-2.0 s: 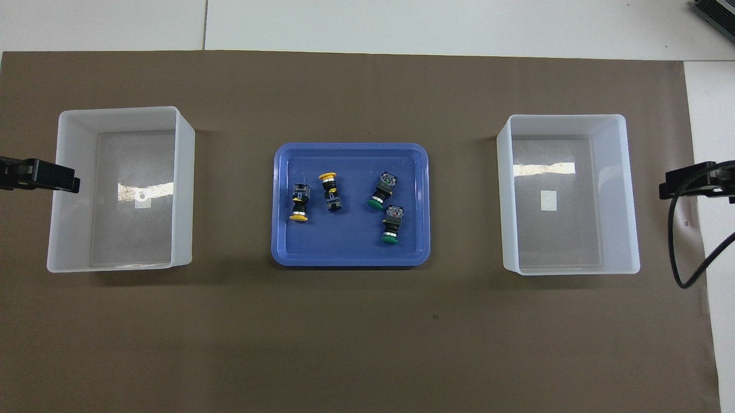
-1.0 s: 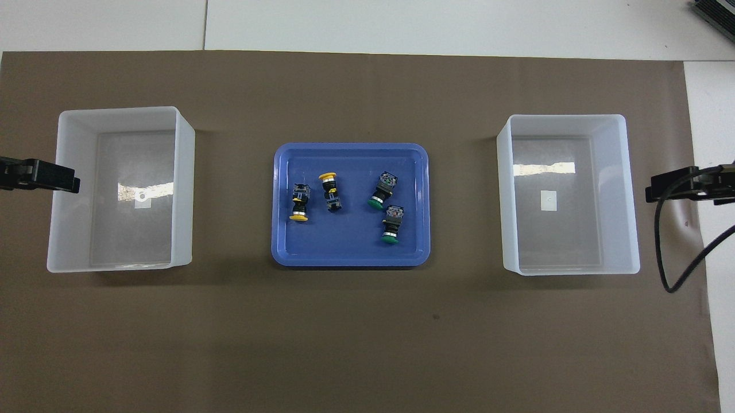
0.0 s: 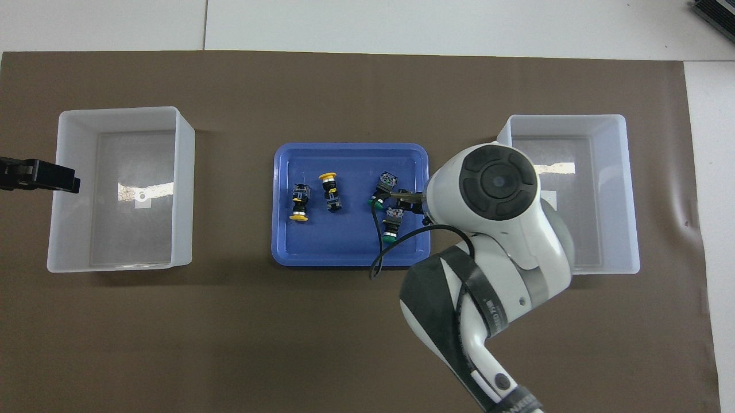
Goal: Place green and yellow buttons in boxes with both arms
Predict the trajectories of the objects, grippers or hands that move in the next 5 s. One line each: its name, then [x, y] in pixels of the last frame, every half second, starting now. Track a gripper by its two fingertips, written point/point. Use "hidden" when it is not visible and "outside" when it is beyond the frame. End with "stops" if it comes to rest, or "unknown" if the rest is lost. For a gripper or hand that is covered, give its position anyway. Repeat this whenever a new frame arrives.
green push button: [392, 225] hidden hidden hidden [452, 190] [542, 164] [565, 172] [558, 180] [551, 187] stops
yellow push button: [300, 203] [300, 203] [300, 203] [300, 203] [300, 203] [300, 203] [300, 203] [300, 203] [300, 203] [269, 188] [198, 159]
robot's left gripper: [71, 185]/[8, 183] [71, 185]/[8, 183] [71, 185]/[8, 183] [72, 185]/[9, 182] [125, 171]/[66, 166] [241, 168]/[192, 165] [293, 179]/[250, 175] [309, 183]/[273, 180] [308, 191]/[291, 189] [286, 178]/[272, 177] [200, 144]/[184, 146]
robot's right gripper: [419, 216]/[377, 211] [406, 232]/[366, 229] [399, 229]/[374, 227] [406, 223]/[391, 221] [503, 181]/[487, 180] [583, 172]/[567, 173] [564, 182]/[549, 183] [563, 189]/[548, 189] [579, 174]/[536, 175] [544, 159]/[498, 150] [444, 186]/[404, 171]

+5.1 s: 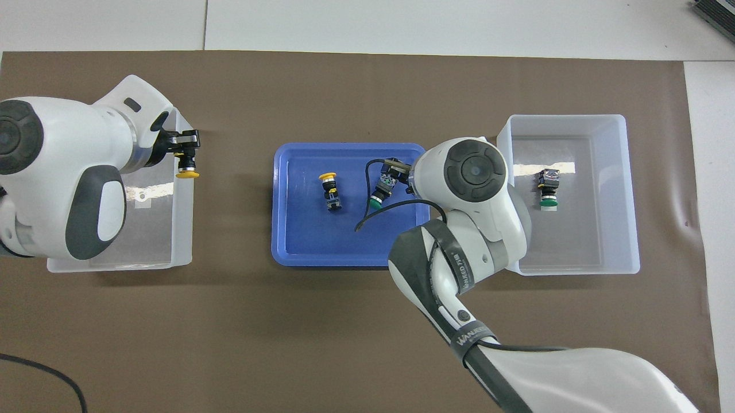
green push button: [382, 190] hidden hidden hidden [455, 168] [536, 176] [565, 196] [568, 205] stops
yellow push button: [187, 155] [144, 146] [140, 158] [147, 159] [152, 158] [153, 157] [153, 157] [153, 157] [153, 157] hidden [153, 157]
yellow push button: [331, 190] [331, 190] [331, 190] [331, 190] [331, 190] [331, 190] [331, 190] [331, 190] [329, 190] [271, 167] [175, 147]
robot's left gripper: [188, 140]/[171, 142] [121, 131]/[105, 132] [146, 147]/[131, 147] [152, 144]/[132, 145] [148, 122]/[101, 121] [221, 129]/[175, 127] [312, 162]/[269, 161] [346, 179]/[308, 180] [334, 185]/[320, 185] [271, 158]/[256, 161] [151, 133]/[135, 134]
robot's right gripper: [433, 190]/[393, 173] [396, 187]/[361, 167] [392, 193]/[369, 180] [399, 185]/[382, 177] [502, 166]/[482, 166] [565, 181]/[547, 185] [576, 198]/[559, 204] [591, 184]/[549, 194] [639, 170]/[587, 175] [731, 185]/[668, 185] outside/[701, 199]

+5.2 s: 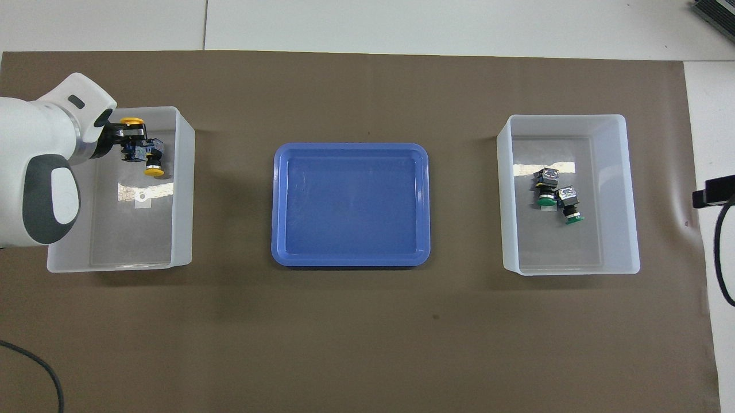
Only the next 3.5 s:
yellow push button: [133, 139] [117, 146] [128, 149] stops
robot's left gripper: [120, 132]/[103, 132] [123, 140]/[108, 140] [140, 139]/[103, 139] [137, 137]/[90, 135] [123, 161]/[68, 157] [86, 159]/[24, 156] [86, 171]/[23, 169] [85, 177]/[23, 175]
robot's right gripper: outside/[697, 199] outside/[698, 199] outside/[675, 201] stops

